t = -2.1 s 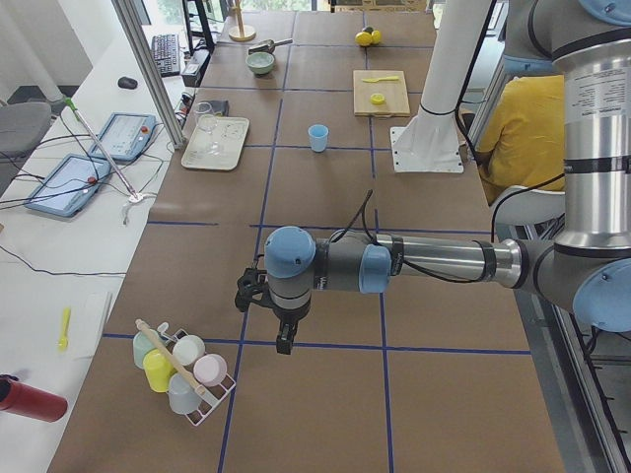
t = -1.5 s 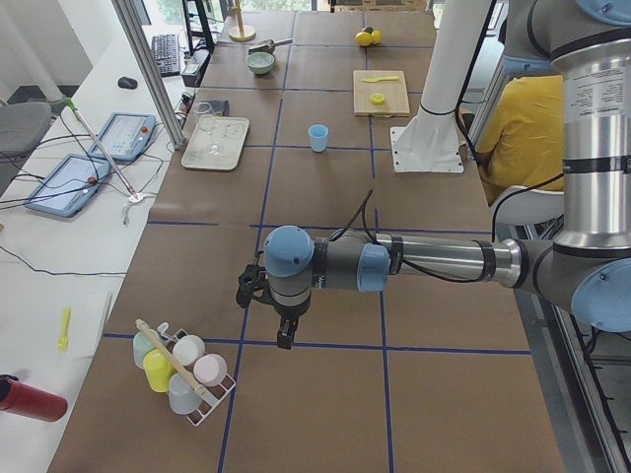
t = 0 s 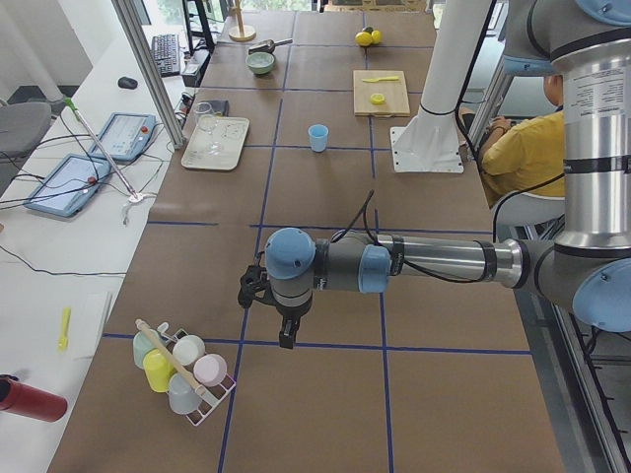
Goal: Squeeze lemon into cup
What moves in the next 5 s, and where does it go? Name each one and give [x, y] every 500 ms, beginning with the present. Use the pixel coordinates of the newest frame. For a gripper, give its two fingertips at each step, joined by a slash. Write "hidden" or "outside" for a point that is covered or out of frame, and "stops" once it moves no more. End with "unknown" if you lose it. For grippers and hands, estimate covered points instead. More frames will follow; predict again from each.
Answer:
robot's left gripper: [291, 340]/[300, 304] [290, 339]/[300, 304] [289, 336]/[299, 300] [288, 333]/[298, 298] [287, 330]/[297, 295] stops
robot's right gripper: [322, 13]/[316, 5] [323, 20]/[318, 12] [338, 48]/[335, 39] [361, 79]/[359, 68] [374, 98]/[371, 87] [380, 103]/[376, 91] [379, 105]/[376, 93] [379, 105]/[376, 93] [378, 105]/[376, 96] [378, 103]/[376, 96] [375, 97]/[373, 90]

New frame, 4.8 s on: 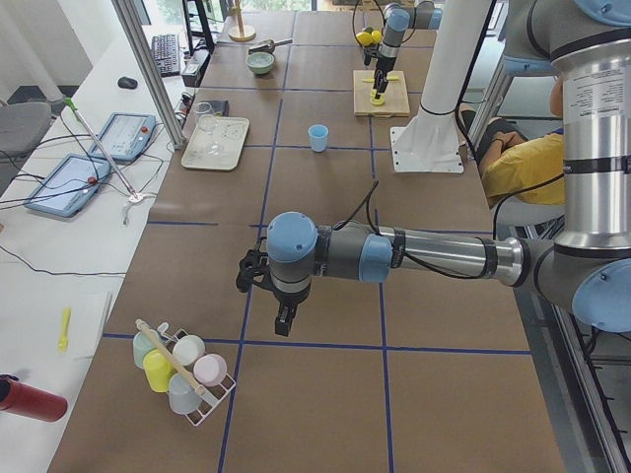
lemon slice: [377, 96] [373, 90] [358, 98] [340, 107] [324, 116] [321, 124] [317, 132] stops
robot's left gripper: [286, 328]/[297, 293] [286, 328]/[297, 293] [286, 328]/[297, 293] [286, 328]/[297, 293] [286, 328]/[297, 293] [287, 329]/[297, 294] [287, 329]/[297, 294] [287, 329]/[298, 294] [286, 328]/[297, 294] [271, 313]/[284, 280] [236, 280]/[259, 252]
robot's right gripper: [378, 99]/[375, 92] [374, 96]/[372, 91] [366, 101]/[365, 96] [345, 109]/[346, 104] [323, 121]/[324, 115] [314, 131]/[316, 124] [316, 131]/[318, 125] [317, 131]/[320, 117] [315, 110]/[315, 97] [294, 75]/[290, 62] [296, 38]/[292, 28]

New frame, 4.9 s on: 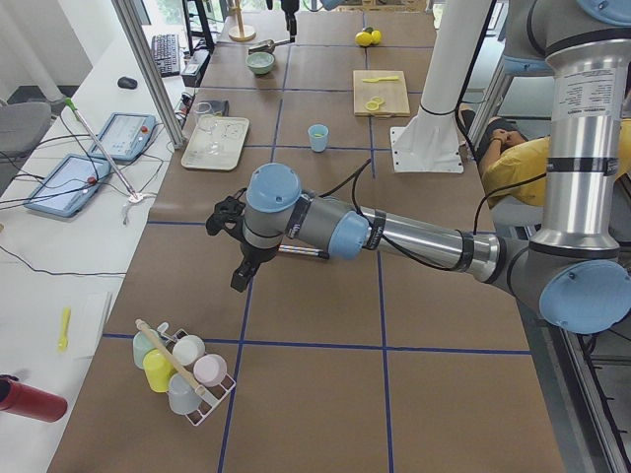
steel muddler with black tip: [298, 250] [298, 250] [298, 250] [298, 250] [298, 250] [298, 250] [298, 250] [298, 250] [296, 242] [291, 212] [287, 161]
robot's left gripper: [243, 286]/[264, 257] [226, 256]/[251, 231] [258, 239]/[276, 215] [266, 246]/[277, 224] [269, 254]/[276, 239] [276, 255]/[281, 244] [277, 254]/[282, 243] [278, 255]/[283, 244] [278, 248]/[281, 242] [267, 206]/[271, 201] [255, 139]/[260, 134]
robot's right gripper: [293, 45]/[290, 34] [310, 20]/[309, 11] [322, 9]/[323, 0] [324, 7]/outside stops

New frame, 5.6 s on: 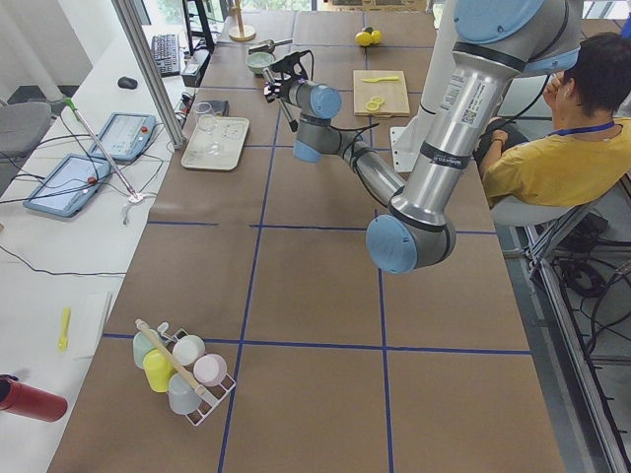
steel muddler with black tip: [281, 99] [289, 92] [298, 84] [305, 79] [310, 81] [312, 90] [313, 98] [314, 105] [315, 111] [318, 115] [315, 102]
robot's left gripper: [268, 87]/[275, 83] [284, 67]/[292, 64] [296, 64]/[303, 62] [299, 62]/[306, 60] [303, 64]/[310, 62] [305, 74]/[312, 73] [308, 81]/[315, 80] [308, 85]/[314, 84] [308, 94]/[314, 92] [310, 102]/[316, 100] [309, 86]/[316, 84]

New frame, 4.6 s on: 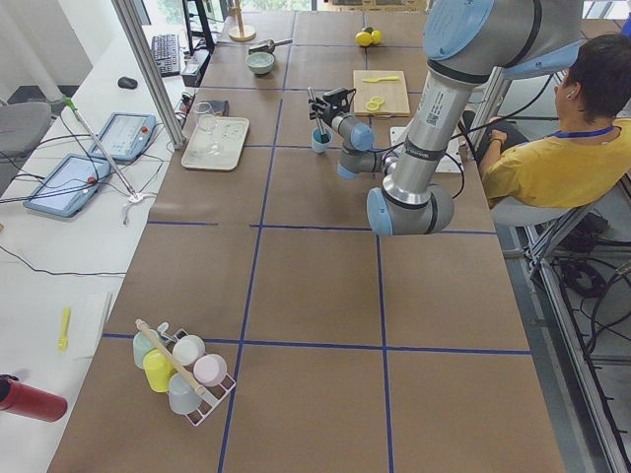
steel muddler with black tip: [318, 116] [314, 98] [307, 93] [294, 117] [282, 142] [286, 175] [290, 207] [293, 222] [296, 234] [299, 242] [301, 246]
robot's left gripper: [310, 101]/[316, 99] [309, 79]/[315, 77] [297, 72]/[304, 70] [282, 91]/[287, 89] [267, 131]/[273, 129] [263, 184]/[269, 180] [270, 216]/[273, 210] [274, 232]/[275, 226] [277, 241]/[278, 234] [281, 244]/[283, 238] [280, 252]/[284, 233]

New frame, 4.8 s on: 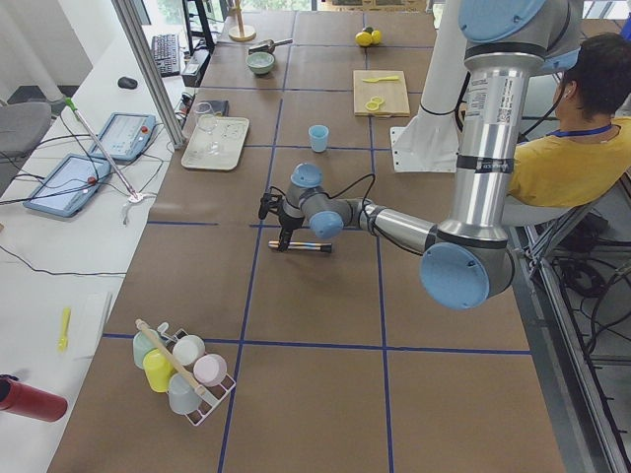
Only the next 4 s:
robot's left gripper: [280, 249]/[283, 237] [279, 249]/[285, 228] [258, 255]/[274, 237] [248, 302]/[266, 277] [279, 341]/[291, 309] [289, 351]/[299, 317] [296, 359]/[308, 324] [289, 353]/[303, 319] [288, 352]/[303, 318]

